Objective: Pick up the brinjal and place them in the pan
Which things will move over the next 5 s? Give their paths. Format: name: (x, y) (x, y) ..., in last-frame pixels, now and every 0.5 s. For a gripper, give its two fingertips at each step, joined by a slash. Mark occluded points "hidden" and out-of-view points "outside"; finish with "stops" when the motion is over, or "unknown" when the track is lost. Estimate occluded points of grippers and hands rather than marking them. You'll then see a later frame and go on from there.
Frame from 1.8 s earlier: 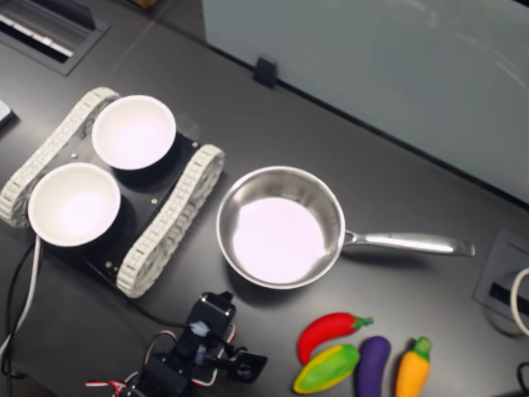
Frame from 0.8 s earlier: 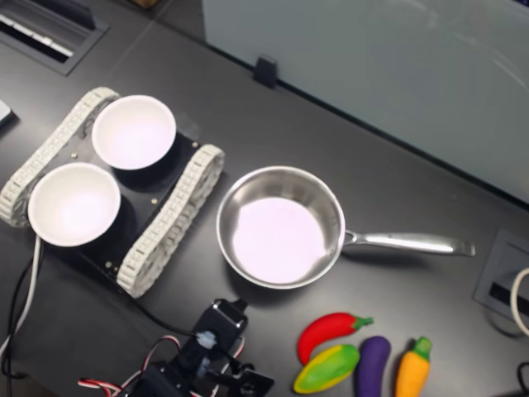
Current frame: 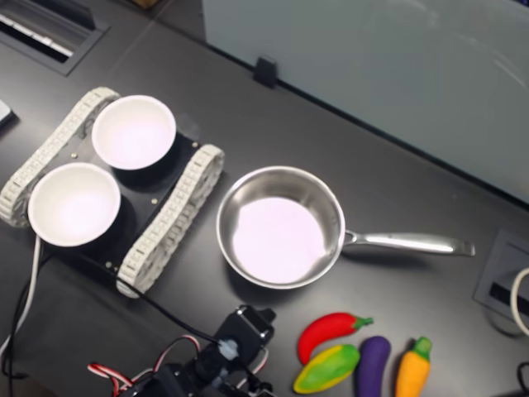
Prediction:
robot's right gripper: (273, 312)/(272, 313) (307, 328)/(306, 328) (328, 351)/(321, 353) (375, 358)/(332, 369) (392, 362)/(336, 381) (417, 394)/outside (400, 380)/outside (392, 363)/outside (398, 365)/outside (399, 363)/outside (394, 361)/outside

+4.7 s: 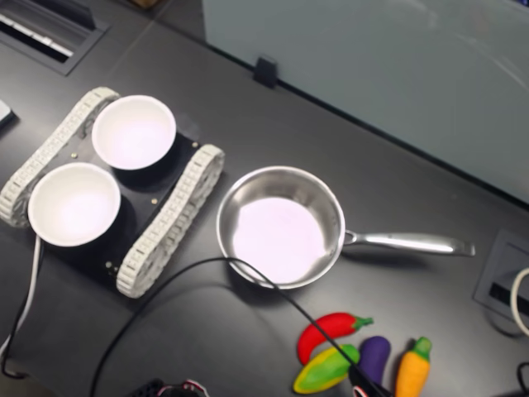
purple toy eggplant: (372, 371) (373, 371) (374, 370) (390, 368) (393, 370) (397, 368) (405, 352) (391, 326) (376, 300) (362, 275) (331, 251)
orange toy carrot: (412, 375) (413, 374) (413, 373) (422, 376) (426, 382) (429, 388) stops
robot's right gripper: (396, 364)/outside (394, 360)/(349, 395) (390, 358)/(349, 392) (369, 365)/(350, 382) (352, 375)/(345, 381) (356, 361)/(349, 366) (370, 342)/(362, 346) (397, 322)/(387, 325) (389, 290)/(380, 293) (357, 263)/(350, 266) (328, 239)/(323, 243)

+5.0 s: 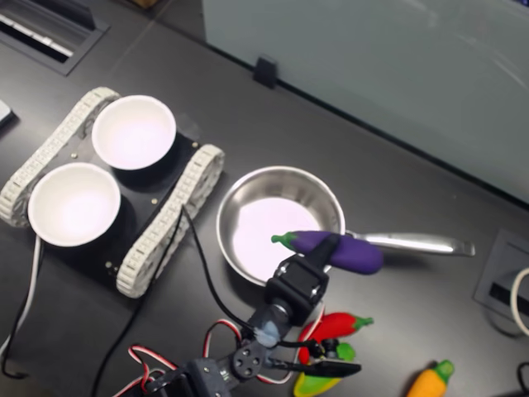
purple toy eggplant: (331, 251) (310, 239) (289, 227) (275, 221) (275, 224) (287, 226) (300, 228) (305, 228) stops
robot's right gripper: (328, 239)/(323, 243) (303, 221)/(299, 226) (288, 216)/(285, 220) (270, 215)/(267, 220) (269, 218)/(266, 223) (273, 210)/(267, 222) (277, 194)/(259, 224) (277, 190)/(254, 231) (271, 200)/(257, 227) (256, 226)/(256, 227) (255, 224)/(254, 225)

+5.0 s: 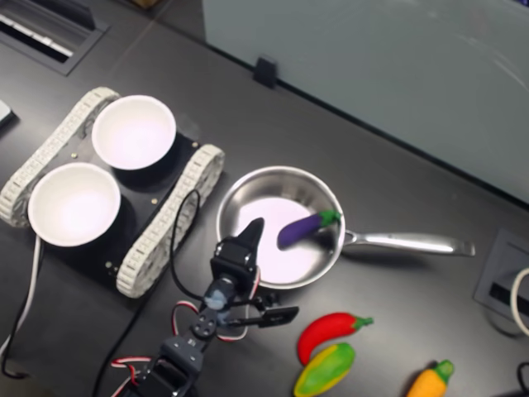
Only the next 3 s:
robot's right gripper: (255, 224)/(254, 225) (243, 228)/(243, 229) (234, 246)/(233, 247) (226, 263)/(225, 264) (221, 278)/(220, 280) (218, 291)/(217, 292) (218, 291)/(217, 292)

